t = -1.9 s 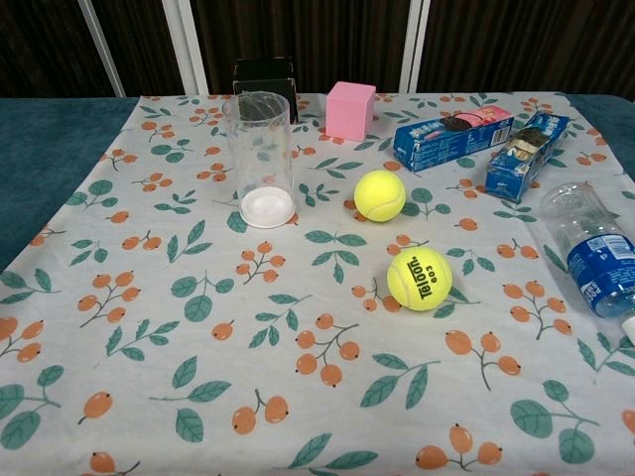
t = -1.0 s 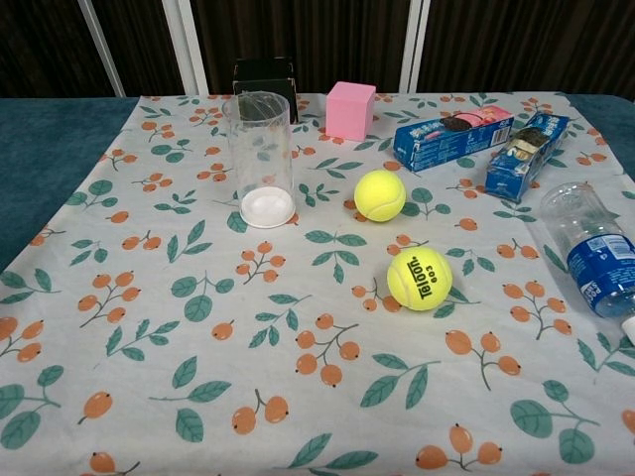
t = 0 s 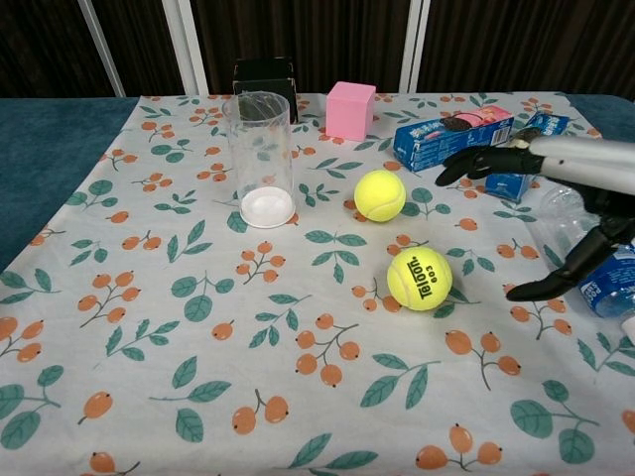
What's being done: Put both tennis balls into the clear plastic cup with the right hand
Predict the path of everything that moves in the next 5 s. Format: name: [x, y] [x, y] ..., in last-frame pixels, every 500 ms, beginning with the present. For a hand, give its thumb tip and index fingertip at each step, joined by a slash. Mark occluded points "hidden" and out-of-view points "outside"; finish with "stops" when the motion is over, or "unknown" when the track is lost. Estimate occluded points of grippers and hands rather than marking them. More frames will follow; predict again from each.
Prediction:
yellow tennis ball: [420, 279] [420, 279] [420, 279] [418, 276] [422, 240] [450, 76] [362, 8] [305, 29] [266, 57] [249, 116] [257, 165]
five-fingered robot hand: [508, 296]/[438, 182] [451, 317]/[393, 214] [420, 330]/[374, 246] [406, 311]/[379, 266] [408, 270]/[383, 236] [429, 105]/[406, 72] [340, 24]/[329, 7] [279, 45]/[274, 18] [238, 75]/[235, 43] [221, 107]/[215, 73] [256, 90]/[248, 35]

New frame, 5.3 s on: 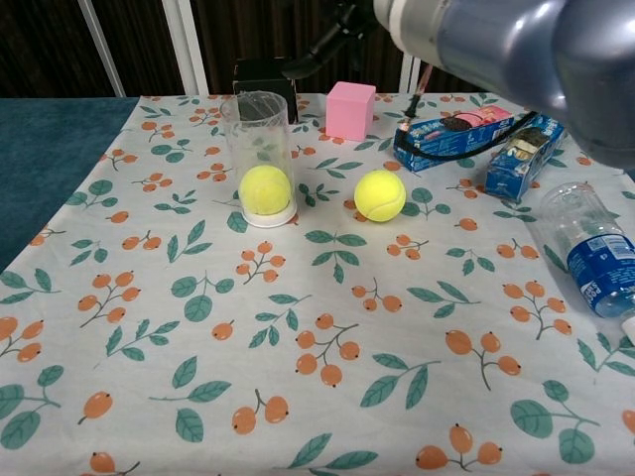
yellow tennis ball: [380, 195] [380, 195] [380, 195] [382, 191] [377, 185] [388, 114] [361, 38] [277, 32] [252, 62] [253, 101] [258, 143]
five-fingered robot hand: [284, 71]/[276, 2] [380, 173]/[363, 107] [394, 226]/[374, 164] [392, 237]/[381, 167] [383, 211]/[378, 164] [394, 143]/[392, 88] [366, 71]/[371, 13] [287, 67]/[287, 8] [265, 95]/[259, 32] [270, 95]/[258, 33] [281, 88]/[261, 28]

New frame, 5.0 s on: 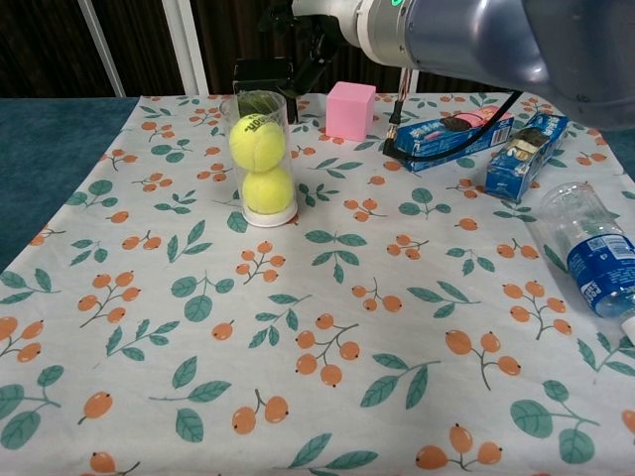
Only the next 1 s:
five-fingered robot hand: [281, 88]/[261, 28] [316, 41]/[303, 0] [529, 33]/[511, 0]

